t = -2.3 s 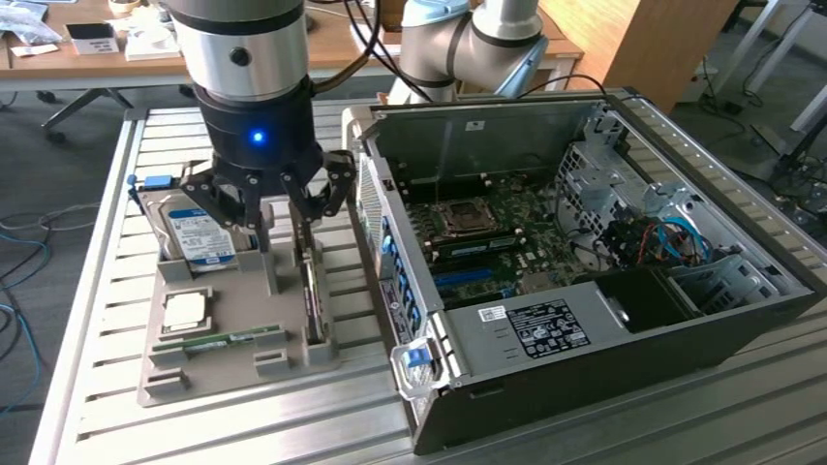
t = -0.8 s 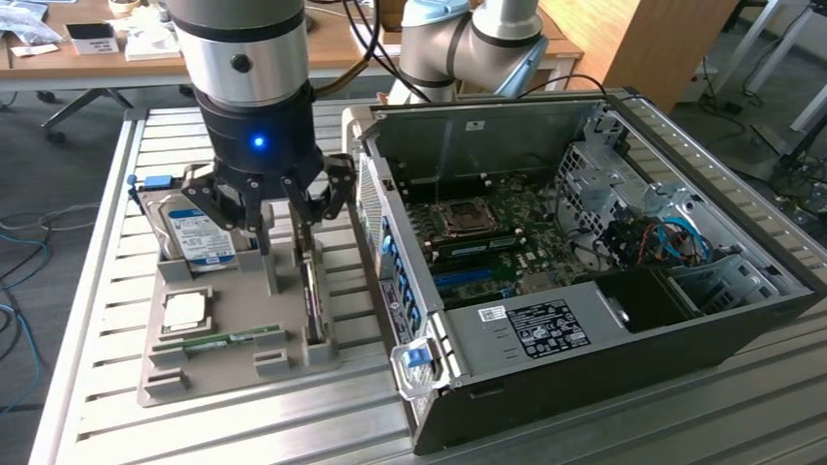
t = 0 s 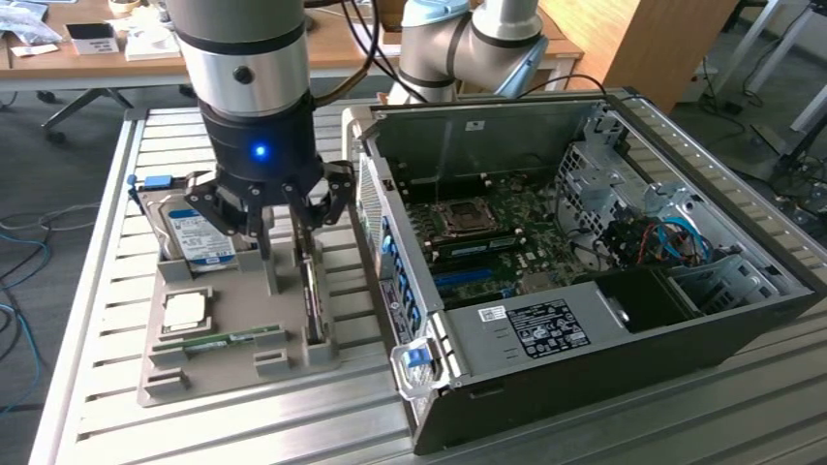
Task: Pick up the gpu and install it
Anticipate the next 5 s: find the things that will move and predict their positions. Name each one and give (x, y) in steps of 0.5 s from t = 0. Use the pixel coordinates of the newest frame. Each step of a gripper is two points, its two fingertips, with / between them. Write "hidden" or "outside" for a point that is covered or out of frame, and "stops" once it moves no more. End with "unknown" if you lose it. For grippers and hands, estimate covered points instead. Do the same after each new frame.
gripper: (308, 247)/(269, 252) (308, 250)/(269, 255) (308, 252)/(270, 256) (308, 252)/(270, 257) (308, 254)/(270, 258) (309, 256)/(271, 261) (309, 258)/(271, 262) stops

